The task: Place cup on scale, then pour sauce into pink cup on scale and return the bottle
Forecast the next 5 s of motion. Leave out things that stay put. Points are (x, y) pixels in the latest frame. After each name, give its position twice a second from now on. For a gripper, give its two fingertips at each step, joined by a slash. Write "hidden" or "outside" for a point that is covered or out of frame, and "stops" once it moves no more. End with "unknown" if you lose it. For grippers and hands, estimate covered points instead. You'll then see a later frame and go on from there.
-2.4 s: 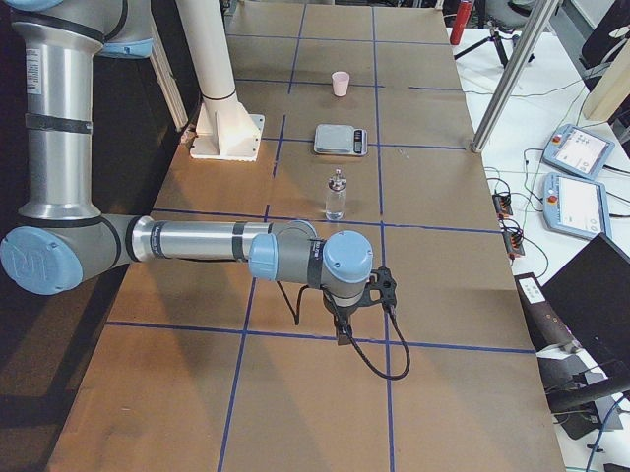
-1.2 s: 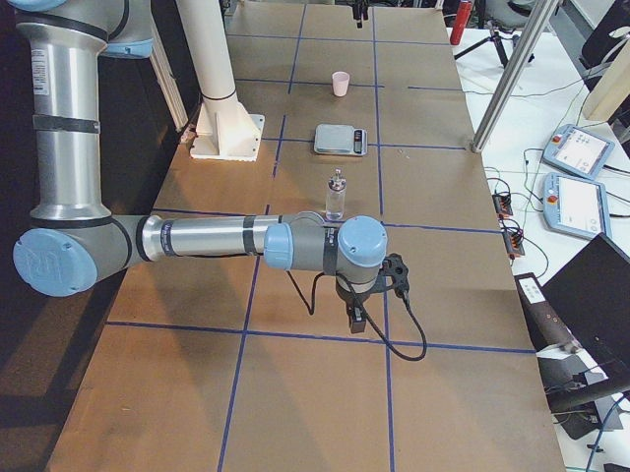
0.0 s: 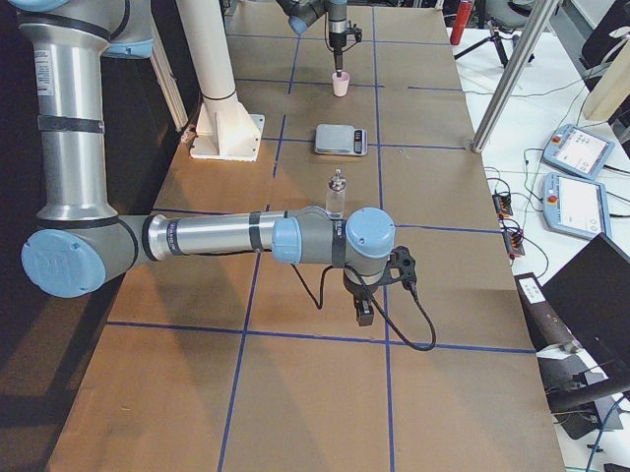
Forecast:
pink cup: (341, 84) (342, 80) (343, 77) (344, 75) (347, 87) (342, 105) (337, 122) (336, 128) stops
robot's left gripper: (338, 71)/(339, 78) (338, 74)/(339, 80) (339, 79)/(339, 79) (344, 69)/(344, 70) (344, 95)/(344, 95) (336, 117)/(336, 118) (331, 122)/(331, 123) (331, 103)/(336, 111) (354, 64)/(361, 72) (369, 36)/(374, 44) (377, 17)/(379, 26)
robot's right gripper: (353, 283)/(361, 318) (354, 282)/(361, 317) (354, 281)/(361, 316) (364, 272)/(371, 307) (366, 272)/(370, 306) (366, 270)/(370, 305) (368, 267)/(372, 302) (370, 251)/(375, 285) (346, 186)/(345, 217) (318, 146)/(312, 171) (312, 152)/(306, 172)

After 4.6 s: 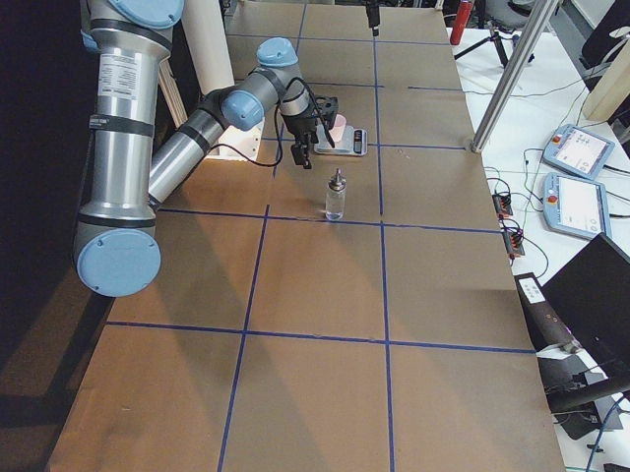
clear glass sauce bottle with metal spout: (336, 197) (336, 197) (336, 197) (336, 197) (336, 197) (339, 182) (344, 161) (350, 141) (353, 134) stops
robot's left gripper: (372, 31)/(375, 39) (377, 16)/(379, 25) (376, 16)/(378, 25) (376, 16)/(378, 26) (376, 16)/(378, 26) (377, 16)/(378, 26) (377, 16)/(378, 25) (378, 12)/(379, 22) outside/(377, 10) outside/(375, 2) outside/(374, 2)
robot's right gripper: (316, 145)/(309, 168) (314, 156)/(308, 176) (329, 179)/(326, 198) (334, 186)/(332, 204) (338, 193)/(337, 210) (346, 191)/(345, 204) (352, 173)/(355, 183) (356, 145)/(360, 151) (359, 132)/(365, 132) (362, 141)/(368, 133) (358, 144)/(363, 131)

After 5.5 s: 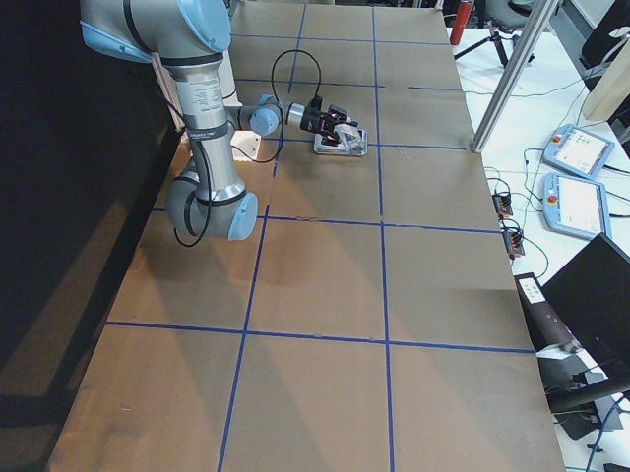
clear glass sauce bottle with metal spout: (348, 136) (351, 131) (353, 126) (351, 129) (349, 134) (350, 138) (351, 141) (352, 151) (352, 171) (352, 191) (352, 201)
robot's right gripper: (354, 142)/(358, 127) (355, 139)/(359, 122) (357, 133)/(361, 115) (357, 134)/(361, 117) (351, 139)/(355, 127) (344, 134)/(349, 132) (352, 138)/(356, 144) (364, 161)/(366, 172) (362, 187)/(363, 201) (360, 197)/(360, 211) (359, 201)/(360, 215)

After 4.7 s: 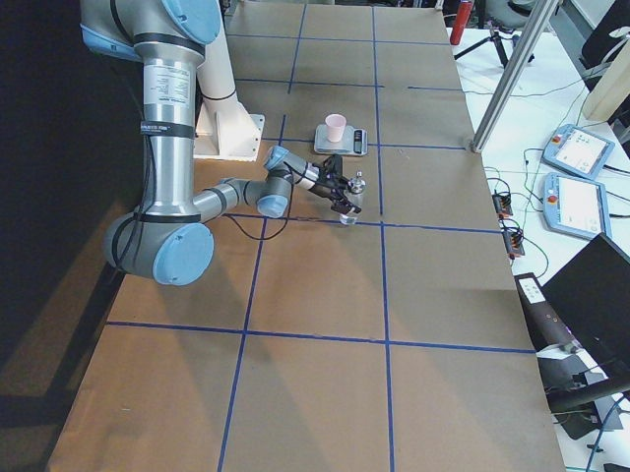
robot's right gripper: (360, 198)/(360, 212) (359, 200)/(359, 214) (359, 198)/(359, 211) (356, 196)/(357, 215) (347, 206)/(348, 225) (331, 187)/(332, 206) (312, 186)/(312, 203) (308, 174)/(310, 195) (331, 201)/(339, 227) (336, 266)/(347, 298) (341, 292)/(351, 324)

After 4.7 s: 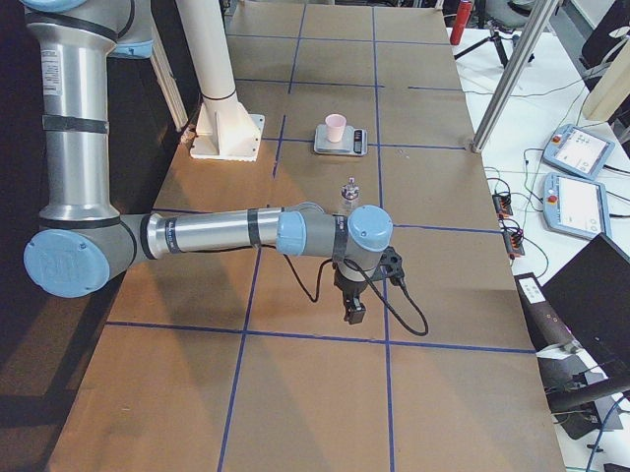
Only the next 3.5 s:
robot's right gripper: (337, 283)/(347, 315) (344, 295)/(353, 328) (345, 296)/(352, 329) (344, 298)/(350, 331) (344, 299)/(349, 333) (344, 299)/(350, 333) (350, 298)/(351, 332) (353, 296)/(352, 330)

